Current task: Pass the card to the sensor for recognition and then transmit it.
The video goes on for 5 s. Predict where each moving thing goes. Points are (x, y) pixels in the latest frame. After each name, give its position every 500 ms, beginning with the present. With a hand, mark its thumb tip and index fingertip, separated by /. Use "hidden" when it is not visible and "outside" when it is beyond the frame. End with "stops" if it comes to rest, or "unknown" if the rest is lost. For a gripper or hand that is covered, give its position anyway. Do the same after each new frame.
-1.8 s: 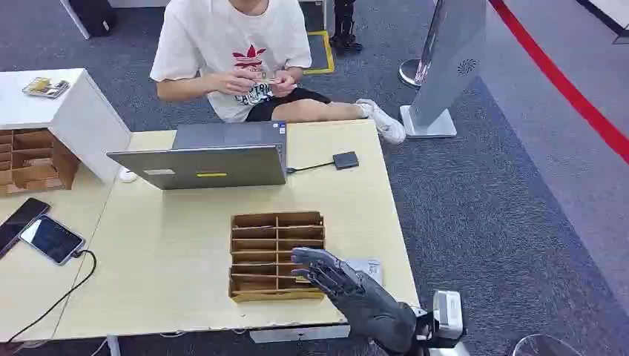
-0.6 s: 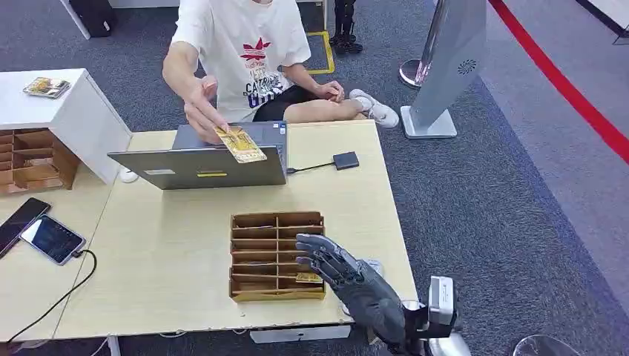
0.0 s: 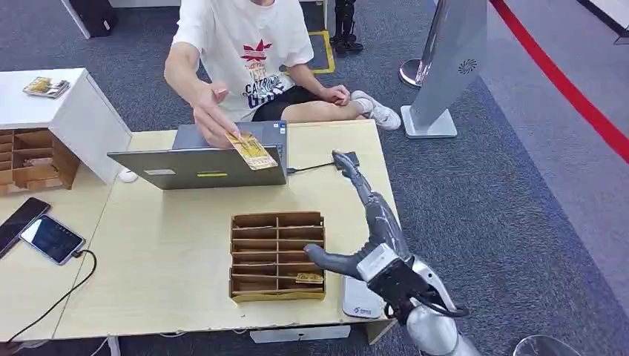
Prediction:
gold printed card: (252, 150) (254, 148) (256, 152) (258, 155) (260, 157) (262, 159) (263, 160) (330, 169) (374, 197) (383, 233) (385, 265)
grey robot hand: (308, 249)/(334, 153) (298, 215)/(336, 119) (284, 200)/(305, 121) (271, 185)/(273, 123) (268, 175)/(265, 128) (272, 169)/(272, 136) (275, 163)/(280, 143) (344, 172)/(352, 156) (386, 202)/(394, 188) (392, 237)/(398, 224) (392, 268)/(396, 254)
human hand on the left: (226, 91)/(240, 136) (222, 87)/(241, 134) (226, 90)/(243, 137) (230, 94)/(245, 141) (248, 110)/(257, 152) (276, 135)/(277, 167) (303, 160)/(297, 182) (286, 124)/(281, 136) (209, 121)/(199, 129) (163, 140)/(146, 145) (149, 148)/(127, 151)
human hand on the right: (341, 95)/(339, 103) (339, 99)/(336, 107) (341, 99)/(338, 107) (342, 99)/(340, 107) (343, 100)/(341, 107) (344, 100)/(342, 108) (345, 100)/(342, 108) (348, 96)/(347, 104) (360, 109)/(367, 119) (362, 119)/(373, 129) (354, 120)/(364, 126)

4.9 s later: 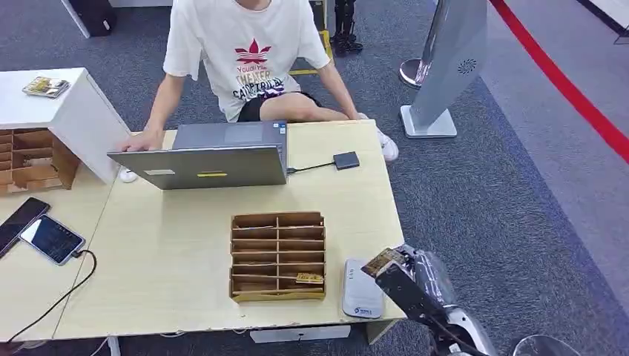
gold printed card: (384, 264) (386, 273) (377, 277) (355, 272) (351, 271) (355, 274) (359, 274) (366, 273) stops
grey robot hand: (392, 267)/(396, 253) (394, 274)/(397, 260) (386, 278)/(388, 263) (365, 273)/(363, 258) (359, 272)/(357, 255) (361, 275)/(359, 257) (365, 276)/(365, 259) (372, 275)/(372, 258) stops

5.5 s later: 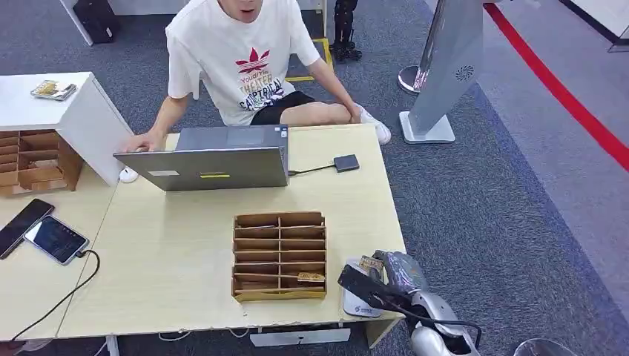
gold printed card: (369, 270) (369, 270) (369, 270) (370, 269) (371, 268) (371, 268) (371, 268) (365, 262) (359, 242) (362, 221) (355, 199)
grey robot hand: (374, 271)/(374, 256) (374, 271)/(374, 256) (374, 271)/(374, 256) (374, 271)/(374, 256) (374, 270)/(375, 255) (374, 270)/(375, 255) (375, 270)/(376, 254) (370, 264)/(371, 248) (365, 243)/(368, 227) (371, 222)/(375, 207) (367, 199)/(372, 184)
human hand on the left: (151, 151)/(127, 152) (151, 151)/(127, 152) (151, 151)/(127, 152) (150, 151)/(126, 152) (150, 151)/(126, 152) (150, 151)/(126, 152) (150, 151)/(126, 152) (149, 151)/(125, 152) (146, 150)/(128, 151) (196, 116)/(190, 125) (269, 82)/(269, 104)

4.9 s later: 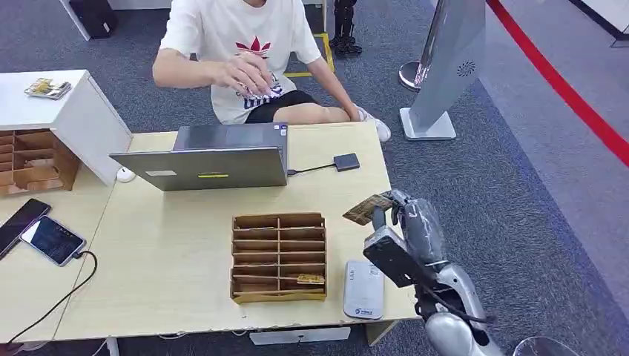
gold printed card: (368, 208) (307, 159) (254, 117) hidden (151, 98) (137, 140) (136, 149) (145, 149) (145, 149) hidden hidden
grey robot hand: (378, 209)/(384, 195) (321, 157)/(322, 141) (260, 117)/(260, 99) (231, 129)/(234, 97) (205, 183)/(215, 89) (235, 228)/(249, 126) (257, 258)/(265, 171) (255, 265)/(247, 208) (257, 263)/(249, 211) (266, 254)/(258, 208) (274, 245)/(268, 206)
human hand on the left: (265, 71)/(269, 90) (283, 127)/(266, 158) (233, 117)/(229, 137) (199, 111)/(194, 128) (147, 92)/(153, 110) (137, 136)/(130, 140) (144, 148)/(130, 146) (156, 149)/(140, 151) stops

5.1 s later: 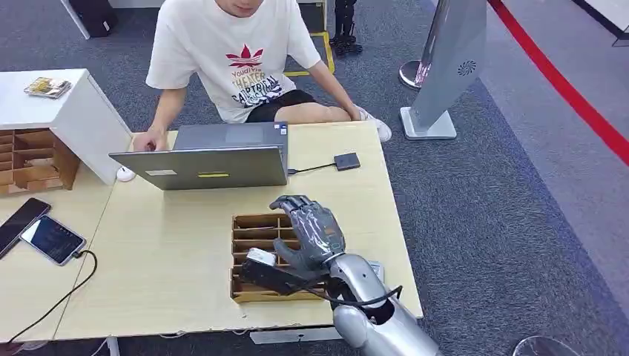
gold printed card: hidden hidden hidden hidden hidden (150, 149) hidden (137, 130) (181, 107) (230, 87) (248, 100)
gold printed card: (302, 229) (302, 229) (302, 229) (302, 229) (302, 230) (301, 227) (300, 194) (309, 180) (302, 152) (292, 126) hidden
grey robot hand: (276, 243)/(270, 206) (289, 236)/(287, 218) (295, 237)/(293, 220) (299, 236)/(297, 221) (302, 235)/(300, 222) (302, 231)/(300, 220) (311, 197)/(312, 186) (325, 183)/(327, 170) (315, 153)/(317, 140) (298, 120)/(300, 105) (274, 102)/(279, 78)
human hand on the left: (158, 149)/(143, 152) (157, 149)/(142, 152) (157, 149)/(142, 152) (158, 149)/(143, 152) (160, 149)/(143, 152) (160, 148)/(142, 151) (155, 148)/(144, 151) (131, 125)/(132, 135) (176, 98)/(182, 109) (234, 79)/(242, 89) (262, 88)/(265, 98)

